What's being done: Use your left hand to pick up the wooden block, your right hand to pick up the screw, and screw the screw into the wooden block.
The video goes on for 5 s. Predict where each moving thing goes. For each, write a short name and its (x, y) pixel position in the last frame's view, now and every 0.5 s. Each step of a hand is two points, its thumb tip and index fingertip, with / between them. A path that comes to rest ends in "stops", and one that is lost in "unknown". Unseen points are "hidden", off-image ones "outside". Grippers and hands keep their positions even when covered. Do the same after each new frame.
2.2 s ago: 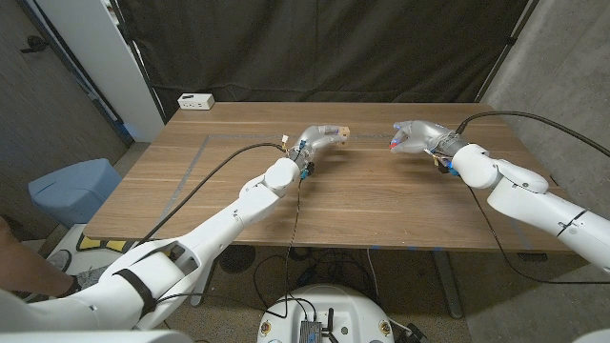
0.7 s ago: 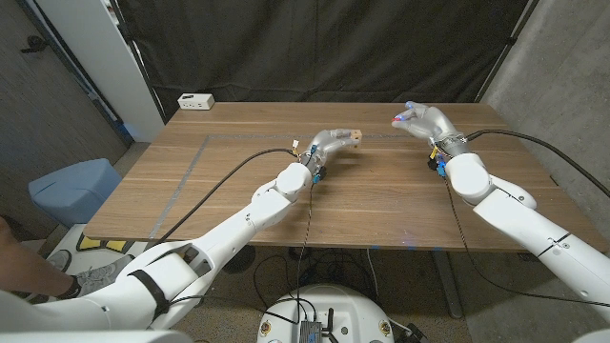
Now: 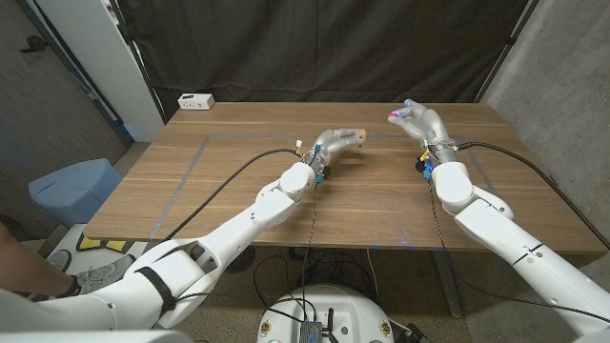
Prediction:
wooden block with holes: (360, 135) (363, 136) (367, 138) (369, 140) stops
red screw: (393, 115) (389, 115) (386, 115) (384, 115) (382, 115) (380, 116) (378, 118) (377, 118) (376, 120) (376, 122) (375, 124)
left robot hand: (361, 143)/(362, 132) (364, 144)/(365, 133) (367, 146)/(368, 135) (369, 147)/(370, 137) stops
right robot hand: (388, 119)/(394, 113) (385, 118)/(391, 113) (382, 118)/(388, 113) (379, 118)/(385, 112) (378, 119)/(384, 112) (376, 120)/(381, 114) (374, 121)/(380, 115) (373, 122)/(379, 116) (372, 122)/(378, 117) (372, 124)/(377, 119) (370, 127)/(377, 121)

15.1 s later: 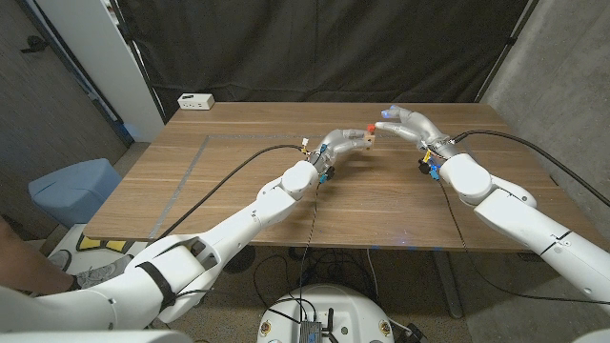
right robot hand: (376, 125)/(382, 113) (376, 121)/(382, 108) (377, 121)/(381, 106) (378, 124)/(379, 108) (378, 126)/(377, 109) (378, 127)/(375, 111) (377, 130)/(374, 115) (377, 131)/(374, 118) (377, 132)/(375, 120) (378, 134)/(375, 125) (378, 135)/(375, 127)

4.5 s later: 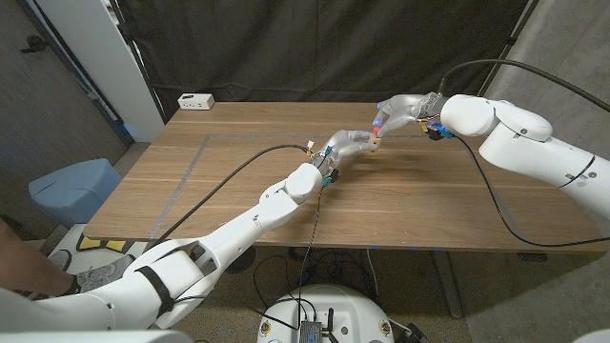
right robot hand: (378, 134)/(375, 125) (378, 135)/(376, 127) (378, 136)/(376, 127) (377, 136)/(377, 128) (377, 136)/(377, 128) (377, 136)/(377, 128) (376, 135)/(378, 129) (374, 135)/(378, 129) (372, 135)/(379, 130) (369, 133)/(379, 131) (366, 131)/(379, 132)

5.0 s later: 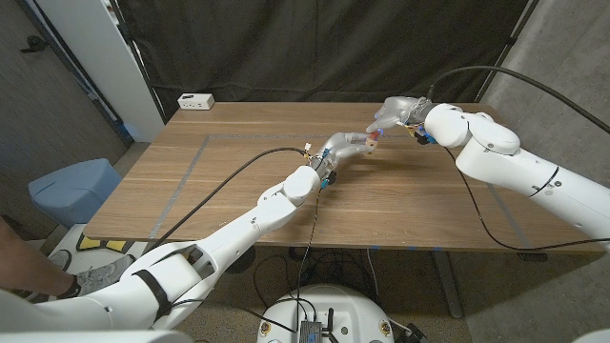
right robot hand: (366, 131)/(379, 132) (364, 130)/(378, 132) (363, 130)/(376, 131) (362, 127)/(374, 127) (362, 129)/(371, 123) (365, 133)/(369, 122) (370, 136)/(368, 124) (373, 137)/(369, 127) stops

